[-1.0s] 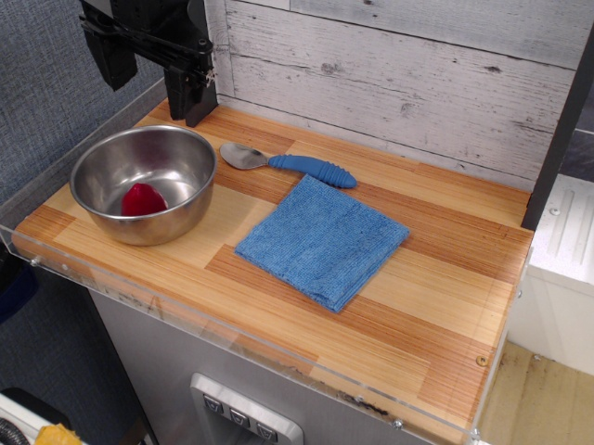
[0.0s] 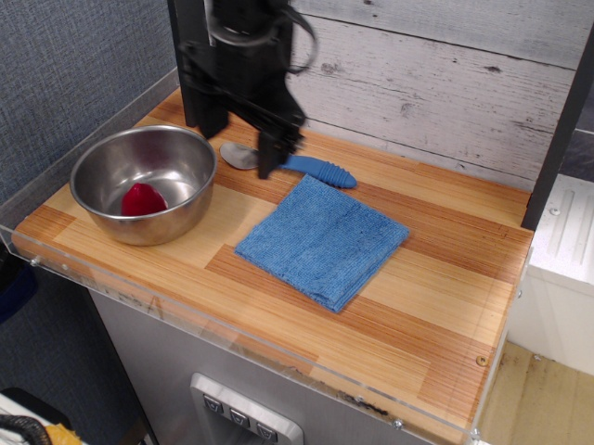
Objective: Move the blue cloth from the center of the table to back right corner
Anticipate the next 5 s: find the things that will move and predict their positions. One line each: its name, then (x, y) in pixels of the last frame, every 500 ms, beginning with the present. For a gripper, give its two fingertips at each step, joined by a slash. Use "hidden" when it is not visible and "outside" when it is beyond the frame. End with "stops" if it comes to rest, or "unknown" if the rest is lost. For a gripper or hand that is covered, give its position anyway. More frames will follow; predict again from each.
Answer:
blue cloth: (322, 242) (322, 242) (322, 242) (324, 241) (335, 237) (372, 219) (412, 209) (441, 209) (457, 216) (450, 212) (445, 210)
spoon with blue handle: (288, 164) (288, 164) (288, 164) (288, 164) (288, 164) (291, 164) (305, 165) stops
black robot gripper: (210, 136)/(265, 177) (248, 196)/(298, 235) (270, 218)/(317, 255) (281, 229)/(327, 264) (295, 231)/(341, 264) (334, 215)/(380, 246) (374, 204)/(421, 235) (404, 201)/(451, 233) (420, 206)/(467, 239) (419, 161)/(473, 193) (419, 133)/(476, 166)

